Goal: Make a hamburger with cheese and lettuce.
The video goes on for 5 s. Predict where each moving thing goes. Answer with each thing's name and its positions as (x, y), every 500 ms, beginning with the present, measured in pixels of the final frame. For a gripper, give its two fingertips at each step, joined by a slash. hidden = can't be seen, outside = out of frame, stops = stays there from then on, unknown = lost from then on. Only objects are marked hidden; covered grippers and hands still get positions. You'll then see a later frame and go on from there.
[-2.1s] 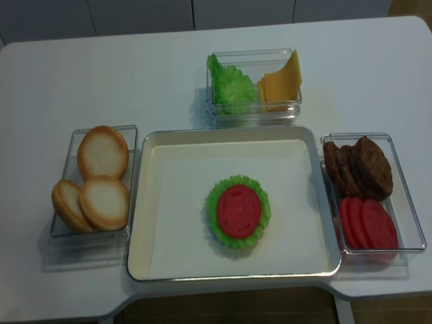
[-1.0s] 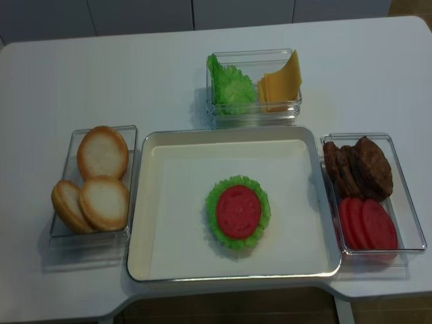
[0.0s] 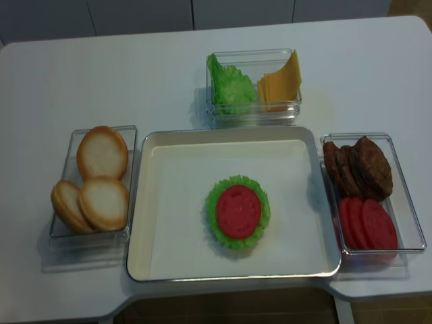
brown meat patty: (334, 169) (334, 169) (334, 169) (334, 169) (334, 169) (334, 169) (335, 168) (338, 160) (343, 147) (344, 125) (309, 133)
black robot gripper: outside (401, 90)/(412, 88) (379, 110)/(393, 105) (340, 145)/(359, 136) (314, 170)/(336, 158) (316, 174)/(339, 163) (326, 171)/(336, 167) (328, 157)/(336, 152) (334, 135)/(343, 131) (340, 113)/(351, 109) (307, 134)/(317, 128)

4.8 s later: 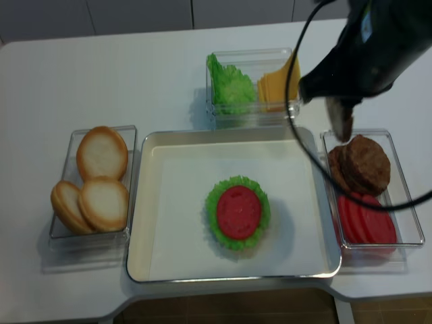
brown meat patty: (340, 113) (277, 154) hidden hidden hidden hidden hidden hidden (239, 213) stops
black robot gripper: (340, 107)/(350, 103) (271, 164)/(282, 156) (246, 188)/(256, 179) (236, 203)/(244, 194) (236, 211)/(244, 203) (236, 217)/(244, 207) (235, 219)/(244, 207) (233, 222)/(245, 206) (233, 225)/(248, 203) (243, 223)/(259, 204) (315, 149)/(337, 134)

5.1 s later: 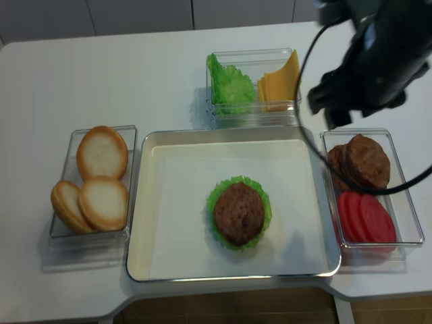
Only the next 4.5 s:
black robot gripper: (336, 127)/(360, 113) (417, 177)/(431, 169) outside outside outside outside outside outside outside outside

